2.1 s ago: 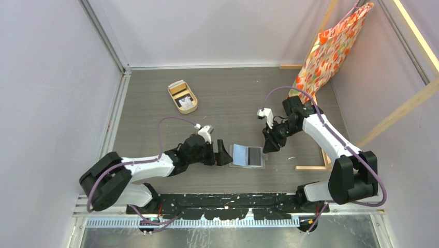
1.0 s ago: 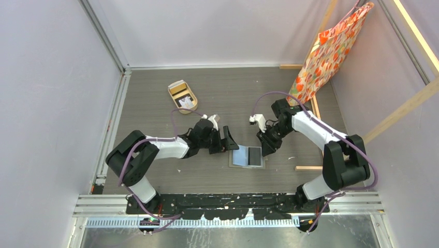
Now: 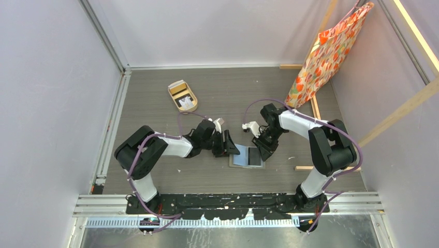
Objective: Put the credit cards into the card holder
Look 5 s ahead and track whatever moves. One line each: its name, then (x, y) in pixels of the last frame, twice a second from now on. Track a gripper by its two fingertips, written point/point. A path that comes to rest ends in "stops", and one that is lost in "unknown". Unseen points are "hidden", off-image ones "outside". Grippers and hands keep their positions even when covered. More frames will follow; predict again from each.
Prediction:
grey card holder with blue lining: (247, 156) (248, 157) (240, 155) (235, 154) (237, 155) (236, 155) (235, 153) stops
robot's left gripper: (233, 155)/(240, 153) (236, 155)/(237, 155) (227, 149)/(227, 149) (226, 152)/(227, 152) (227, 151)/(228, 151) (224, 153)/(225, 153) (224, 151)/(224, 151) stops
robot's right gripper: (263, 160)/(264, 158) (262, 159)/(264, 156) (262, 155)/(265, 150) (259, 154)/(263, 149) (250, 151)/(254, 147) (248, 154)/(252, 150) (248, 149)/(253, 144) (243, 150)/(248, 145) (248, 144)/(251, 142) (251, 141)/(254, 138) (253, 142)/(256, 140)

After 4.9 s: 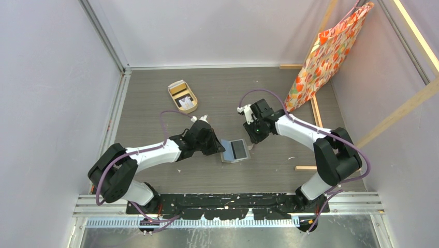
grey card holder with blue lining: (235, 151) (235, 150) (235, 150) (239, 151) (241, 150) stops
robot's left gripper: (223, 149)/(224, 149) (223, 149)/(224, 148) (224, 149)/(224, 148) (228, 149)/(233, 147) (239, 145)/(244, 143) (240, 148)/(242, 146) stops
robot's right gripper: (253, 142)/(256, 139) (253, 143)/(255, 142) (254, 142)/(254, 142) (251, 144)/(251, 144) (250, 144)/(250, 144) (251, 143)/(251, 143) (251, 143)/(251, 143) (248, 145)/(248, 145) (243, 148)/(246, 146) (248, 144)/(250, 143) (246, 143)/(249, 141)

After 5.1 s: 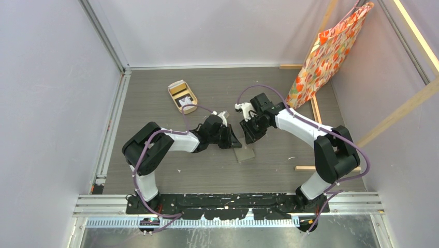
robot's left gripper: (240, 146)/(241, 146) (240, 146)/(241, 146) (240, 146)/(241, 146) (240, 146)/(241, 146) (240, 145)/(242, 144) (231, 140)/(237, 140) (223, 126)/(236, 130) (223, 139)/(232, 138) (229, 139)/(237, 139) (227, 143)/(236, 143) (227, 143)/(236, 143)
robot's right gripper: (247, 143)/(250, 140) (247, 145)/(250, 143) (249, 146)/(250, 145) (250, 145)/(250, 145) (251, 144)/(251, 144) (254, 142)/(254, 142) (255, 137)/(258, 133) (251, 145)/(257, 140) (251, 146)/(257, 141) (252, 144)/(255, 142) (254, 143)/(254, 143)

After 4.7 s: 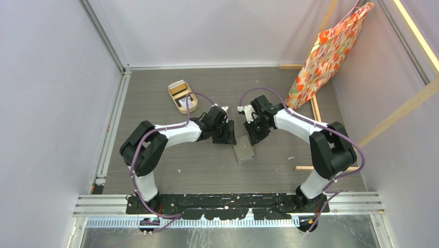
grey card holder with blue lining: (243, 149) (243, 149) (244, 149) (244, 149) (247, 152) (249, 154) (250, 154) (249, 155) stops
robot's left gripper: (227, 143)/(236, 143) (227, 144)/(237, 144) (230, 143)/(241, 144) (233, 142)/(242, 142) (235, 145)/(240, 145) (238, 147)/(243, 146) (238, 147)/(243, 146) (238, 147)/(243, 146) (238, 147)/(243, 147) (236, 149)/(241, 149) (234, 147)/(238, 147)
robot's right gripper: (253, 144)/(255, 142) (254, 142)/(254, 142) (254, 139)/(254, 139) (253, 140)/(253, 140) (251, 146)/(251, 146) (250, 148)/(252, 147) (253, 147)/(253, 147) (253, 148)/(253, 148) (251, 150)/(251, 150) (251, 154)/(251, 154) (250, 154)/(250, 154)

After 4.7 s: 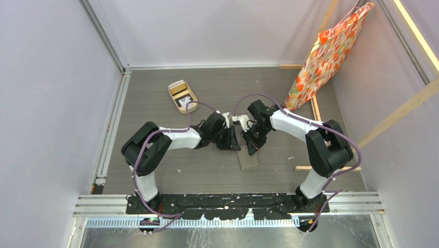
robot's left gripper: (236, 149)/(240, 149) (229, 149)/(234, 148) (225, 150)/(230, 150) (233, 160)/(237, 160) (237, 160)/(241, 159) (237, 160)/(241, 159) (237, 160)/(241, 159) (237, 160)/(240, 159) (236, 157)/(239, 156) (233, 154)/(237, 154) (230, 153)/(236, 154)
robot's right gripper: (250, 154)/(250, 154) (250, 154)/(250, 154) (249, 155)/(249, 155) (248, 155)/(248, 155) (248, 156)/(248, 156) (248, 156)/(248, 156) (247, 157)/(247, 157) (245, 158)/(245, 158) (244, 159)/(245, 158) (250, 153)/(251, 151) (257, 149)/(258, 147)

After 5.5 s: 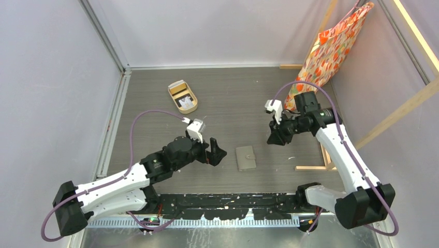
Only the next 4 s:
grey card holder with blue lining: (246, 158) (246, 158) (246, 156) (247, 154) (243, 150) (233, 141) (222, 132) stops
robot's left gripper: (209, 145)/(226, 152) (226, 162)/(243, 167) (230, 163)/(243, 165) (238, 159)/(243, 159) (232, 144)/(233, 144) (208, 132)/(218, 130) (194, 118)/(210, 124) (184, 128)/(199, 137) (182, 129)/(197, 138)
robot's right gripper: (268, 142)/(269, 139) (269, 142)/(271, 139) (269, 143)/(271, 140) (269, 143)/(271, 140) (269, 143)/(271, 140) (270, 143)/(271, 140) (273, 134)/(283, 117) (275, 122)/(291, 110) (277, 118)/(295, 109)

